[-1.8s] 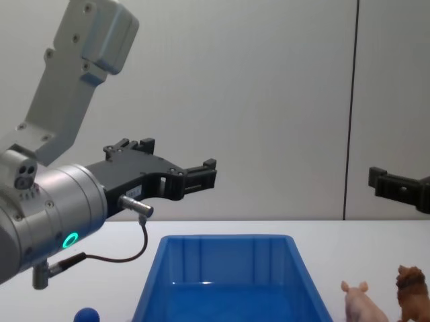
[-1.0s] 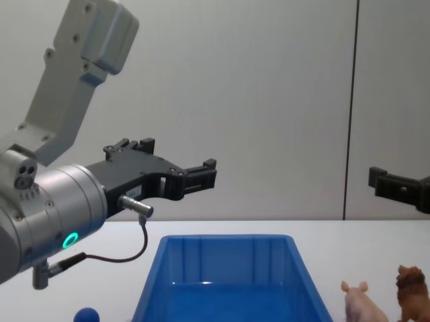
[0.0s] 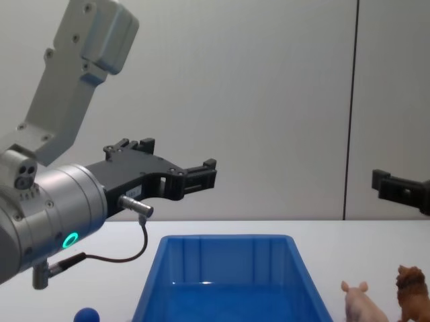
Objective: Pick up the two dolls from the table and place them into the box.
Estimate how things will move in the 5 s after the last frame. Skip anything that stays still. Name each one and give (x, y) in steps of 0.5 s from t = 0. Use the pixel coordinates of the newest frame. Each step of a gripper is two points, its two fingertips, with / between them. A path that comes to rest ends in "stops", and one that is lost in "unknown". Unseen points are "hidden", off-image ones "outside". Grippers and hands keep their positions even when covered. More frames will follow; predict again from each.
brown toy lion: (417, 302) (417, 302) (417, 302) (417, 302) (417, 302) (416, 301) (404, 253) (369, 211) (290, 241) (239, 272) (235, 282)
robot's right gripper: (375, 181)/outside (393, 217)/outside (390, 268)/outside (386, 298)/outside (393, 319)/outside outside (412, 279)/outside (363, 226)/(382, 222) (280, 224)/(297, 219) (238, 237)/(276, 225) (260, 233)/(315, 217)

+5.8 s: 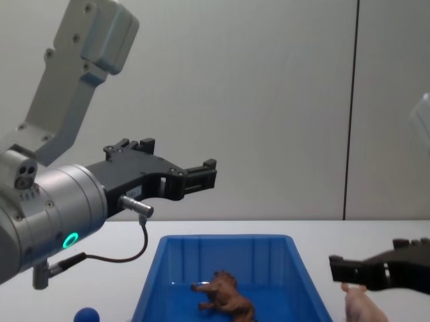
brown toy lion: (227, 299) (227, 299) (227, 299) (227, 299) (227, 299) (223, 298) (208, 298) stops
pink toy pig: (364, 309) (363, 309) (362, 309) (363, 290) (342, 247) (295, 232) (271, 300) stops
robot's left gripper: (151, 147)/(208, 168) (151, 147)/(208, 168) (151, 147)/(208, 168) (151, 147)/(208, 168) (151, 147)/(208, 168) (151, 147)/(208, 168) (151, 147)/(208, 168) (151, 147)/(208, 168) (150, 149)/(207, 170) (124, 167)/(182, 186) (78, 210)/(136, 226)
robot's right gripper: (333, 267)/(392, 251) (334, 308)/(391, 291) outside (353, 321)/(375, 316) (335, 263)/(357, 257) (273, 233)/(296, 227) (241, 238)/(287, 228) (287, 237)/(342, 226) (330, 230)/(389, 219) (344, 228)/(405, 217) (348, 227)/(409, 216)

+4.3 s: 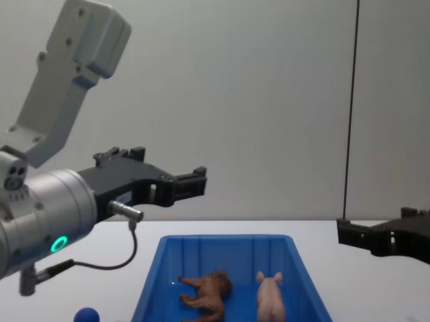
blue rubber duck: (87, 319) (87, 319) (87, 319) (88, 319) (89, 319) (91, 319) (91, 319) hidden (92, 319) (102, 315) (108, 306)
robot's left gripper: (140, 156)/(198, 176) (102, 186)/(159, 203) (54, 240)/(113, 255) (35, 278)/(92, 293) (41, 286)/(96, 300) (43, 284)/(97, 297) (46, 275)/(99, 288) (56, 287)/(107, 303) (61, 312)/outside (83, 300)/(97, 306) (98, 288)/(107, 292)
robot's right gripper: (339, 229)/(399, 218) (347, 227)/(407, 216) stops

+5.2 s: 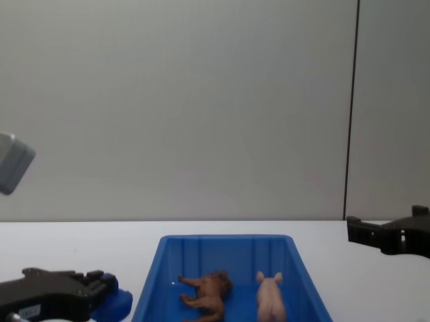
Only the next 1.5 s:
blue rubber duck: (110, 300) (106, 260) (143, 227) (183, 293)
robot's left gripper: (99, 280)/(107, 283) (98, 244)/(102, 246) (133, 205)/(136, 207) (175, 185)/(196, 195)

